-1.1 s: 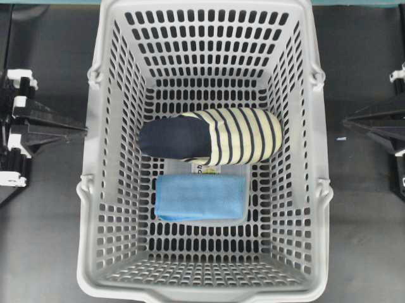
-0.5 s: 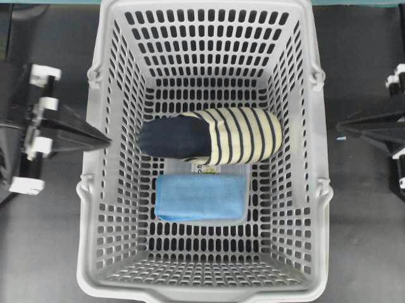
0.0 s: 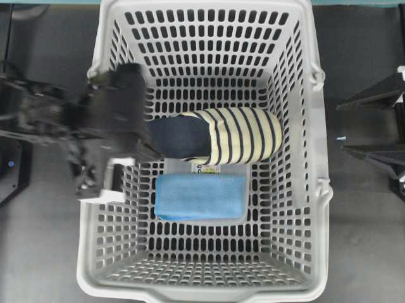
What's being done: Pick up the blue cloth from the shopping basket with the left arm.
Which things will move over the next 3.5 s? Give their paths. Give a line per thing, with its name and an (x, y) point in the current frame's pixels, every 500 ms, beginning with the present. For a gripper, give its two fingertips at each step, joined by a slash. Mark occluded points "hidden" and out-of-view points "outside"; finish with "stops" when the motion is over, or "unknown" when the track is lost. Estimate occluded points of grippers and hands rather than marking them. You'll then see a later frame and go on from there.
blue cloth: (200, 198) (200, 198) (199, 199) (198, 201) (196, 195) (194, 188) (192, 180) (191, 179)
left gripper: (159, 140)/(159, 158) (190, 158)/(187, 193) (192, 172)/(190, 196) (195, 186)/(194, 199) (193, 181)/(192, 192) (190, 171)/(189, 182) (187, 162)/(185, 172) (186, 160)/(185, 170)

